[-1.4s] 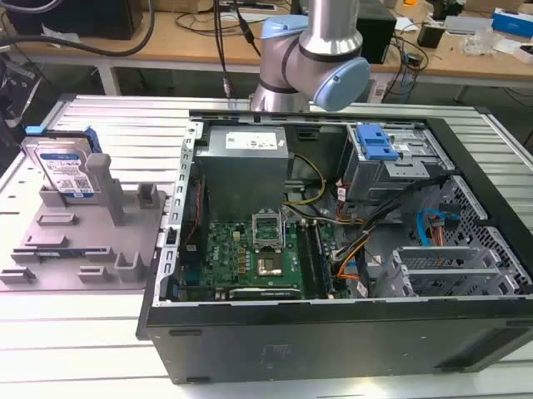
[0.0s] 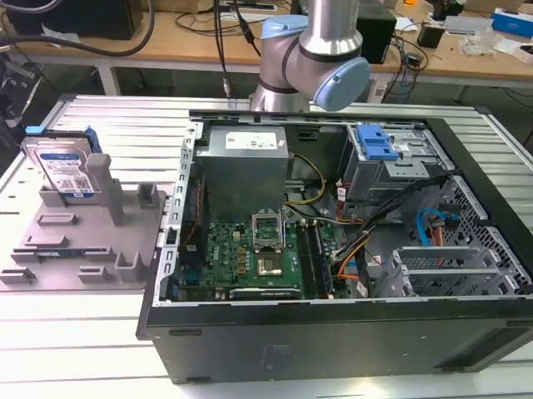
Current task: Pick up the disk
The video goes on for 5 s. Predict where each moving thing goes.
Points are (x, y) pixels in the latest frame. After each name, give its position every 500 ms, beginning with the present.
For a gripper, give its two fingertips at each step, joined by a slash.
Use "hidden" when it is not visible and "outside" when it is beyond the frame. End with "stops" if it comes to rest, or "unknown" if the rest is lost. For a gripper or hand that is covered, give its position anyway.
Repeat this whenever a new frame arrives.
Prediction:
gripper: (12, 146)/(22, 143) (14, 145)/(24, 141) (16, 145)/(25, 140) (18, 144)/(26, 138) (21, 142)/(28, 137) (29, 139)/(28, 135) (35, 137)/(28, 133) (33, 138)/(27, 131) (32, 138)/(27, 130) stops

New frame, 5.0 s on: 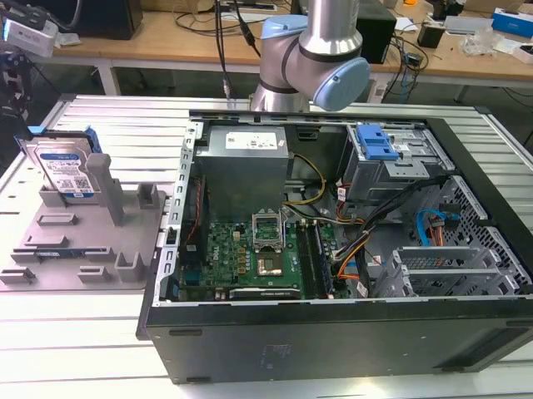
gripper: (29, 140)/(25, 127) (29, 139)/(25, 127) (28, 139)/(25, 126) (28, 138)/(26, 126) (25, 138)/(28, 125) (22, 139)/(31, 123) (21, 140)/(36, 121) (19, 136)/(39, 115) (17, 132)/(38, 112) stops

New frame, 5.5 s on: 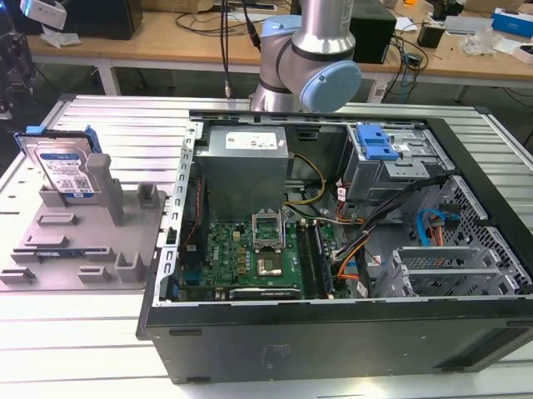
gripper: (14, 133)/(35, 114) (17, 134)/(38, 115) (21, 136)/(41, 116) (24, 138)/(44, 118) (27, 141)/(46, 121) (29, 145)/(47, 125) (31, 148)/(48, 128) (32, 150)/(49, 131) (34, 153)/(50, 133) (35, 155)/(51, 135) (36, 157)/(52, 137)

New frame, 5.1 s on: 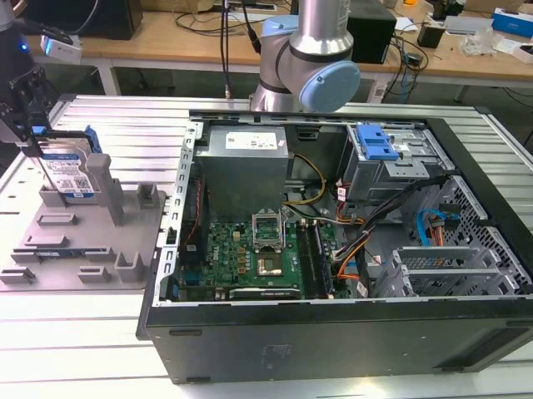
gripper: (37, 157)/(52, 137) (38, 158)/(53, 138) (39, 159)/(52, 141) (40, 159)/(50, 144) (41, 158)/(49, 146) (41, 158)/(48, 147) (41, 158)/(48, 147) (41, 158)/(48, 147) (41, 158)/(48, 147) (39, 155)/(46, 145) (37, 153)/(45, 142)

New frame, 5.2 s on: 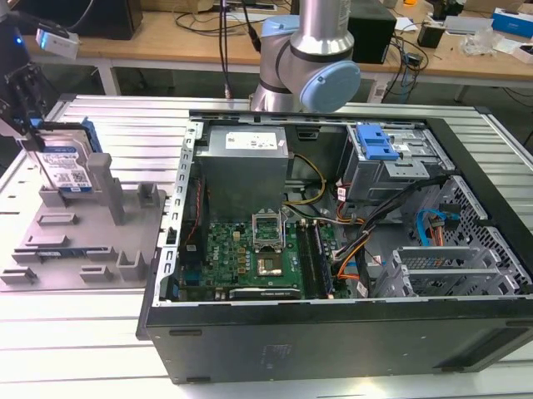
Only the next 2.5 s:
hard disk in blue caddy: (64, 158) (60, 149) (54, 138) (47, 122) (36, 95) (27, 71)
gripper: (37, 151)/(44, 140) (31, 142)/(38, 131) (23, 129)/(32, 118) (14, 109)/(23, 98) outside outside

